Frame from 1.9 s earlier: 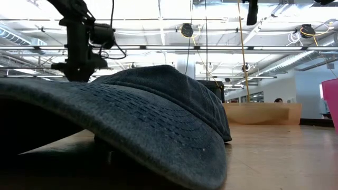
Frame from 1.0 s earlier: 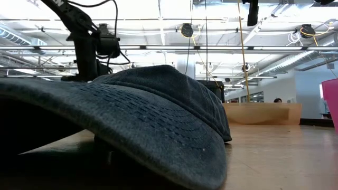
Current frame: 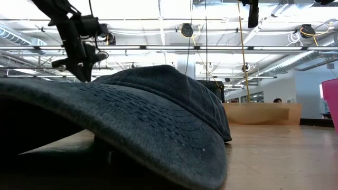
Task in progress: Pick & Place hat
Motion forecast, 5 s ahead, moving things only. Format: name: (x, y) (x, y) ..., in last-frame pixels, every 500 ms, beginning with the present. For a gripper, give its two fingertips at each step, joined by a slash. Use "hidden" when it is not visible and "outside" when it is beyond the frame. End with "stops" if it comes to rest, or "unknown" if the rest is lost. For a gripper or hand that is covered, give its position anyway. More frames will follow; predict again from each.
robot's left gripper: (87, 83)/(91, 83) (87, 103)/(92, 103) (90, 98)/(94, 98) (105, 84)/(109, 83) (99, 101)/(103, 100) (107, 83)/(111, 81) (116, 59)/(119, 55) (125, 80)/(129, 78) (120, 101)/(124, 100) (114, 104)/(119, 104) (116, 103)/(120, 103)
robot's right gripper: outside outside outside outside outside outside outside/(211, 0) outside/(211, 3) stops

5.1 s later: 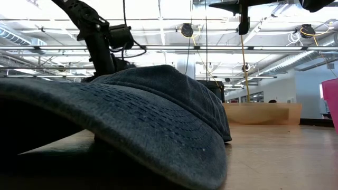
robot's left gripper: (117, 101)/(121, 100) (120, 74)/(125, 71) (126, 33)/(129, 27) outside outside outside outside outside (139, 6)/(140, 0) (137, 33)/(138, 29) (146, 67)/(148, 65)
robot's right gripper: outside/(210, 3) outside outside outside outside (198, 1)/(199, 5) (174, 9)/(175, 13) (168, 24)/(169, 28) (165, 29)/(167, 35) (178, 23)/(182, 31) (191, 17)/(195, 25)

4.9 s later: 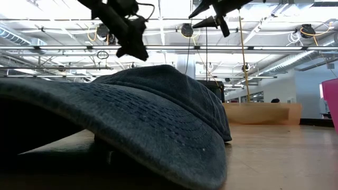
tan baseball cap: hidden hidden hidden hidden hidden hidden (155, 83) (176, 78) (220, 98) (240, 115) (240, 115)
robot's left gripper: (146, 60)/(148, 57) (134, 97)/(140, 97) (134, 105)/(140, 106) (135, 104)/(137, 105) (136, 105)/(137, 105) (139, 84)/(139, 84) (151, 63)/(151, 62) (166, 58)/(166, 58) (209, 77)/(210, 75) (202, 62)/(207, 56) (163, 5)/outside
robot's right gripper: (190, 18)/(194, 25) (191, 17)/(195, 24) (192, 16)/(196, 24) (192, 16)/(196, 24) (192, 15)/(196, 23) (199, 3)/(202, 11) (204, 6)/(207, 15) (220, 5)/(224, 14) (238, 11)/(242, 20) (244, 23)/(249, 31) (221, 61)/(228, 70)

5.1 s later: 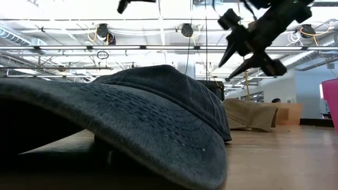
tan baseball cap: (240, 115) (240, 115) (240, 115) (240, 115) (243, 116) (241, 100) (230, 78) (220, 66) (234, 81) (243, 96) (248, 102)
robot's left gripper: outside (138, 8)/(140, 3) (138, 6)/(140, 2) (138, 7)/(140, 2) (138, 7)/(140, 2) (138, 7)/(140, 2) (139, 7)/(140, 2) (139, 8)/(141, 3) (139, 8)/(141, 3) (135, 13)/(138, 8) (135, 13)/(137, 8)
robot's right gripper: (219, 67)/(227, 76) (211, 67)/(221, 71) (216, 95)/(231, 97) (216, 103)/(231, 104) (226, 110)/(235, 111) (228, 110)/(229, 110) (219, 67)/(219, 67) (214, 54)/(214, 54) (226, 73)/(226, 73) (237, 95)/(237, 95) (240, 90)/(240, 90)

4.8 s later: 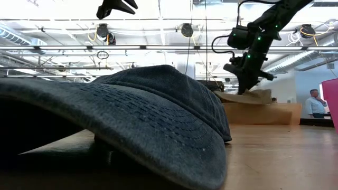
tan baseball cap: (247, 99) (251, 106) (256, 112) (255, 109) (255, 106) (253, 106) (253, 106) (253, 103) stops
robot's right gripper: (242, 96)/(242, 96) (234, 89)/(234, 89) (253, 105)/(253, 105) (249, 95)/(249, 95) (249, 91)/(257, 92) (257, 97)/(264, 100) (256, 100)/(264, 102) (259, 100)/(259, 100) (263, 88)/(263, 88) (255, 78)/(255, 78) (231, 84)/(231, 84)

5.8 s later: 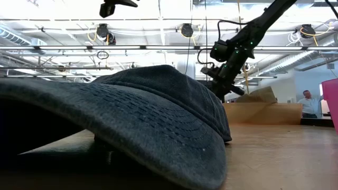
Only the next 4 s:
tan baseball cap: (253, 102) (254, 102) (258, 104) (268, 107) (271, 107) (268, 106) stops
robot's left gripper: (137, 6)/outside (137, 5)/outside (136, 10)/(138, 4) (135, 11)/(137, 5) (132, 14)/(134, 8) (133, 16)/(135, 11) (134, 19)/(136, 14) (133, 11)/(134, 5) (132, 9)/(134, 3)
robot's right gripper: (211, 102)/(211, 102) (224, 95)/(224, 95) (246, 109)/(246, 109) (251, 108)/(251, 108) (260, 105)/(261, 105) (227, 71)/(232, 74) (223, 66)/(228, 69) (215, 48)/(219, 52) (193, 8)/(195, 15)

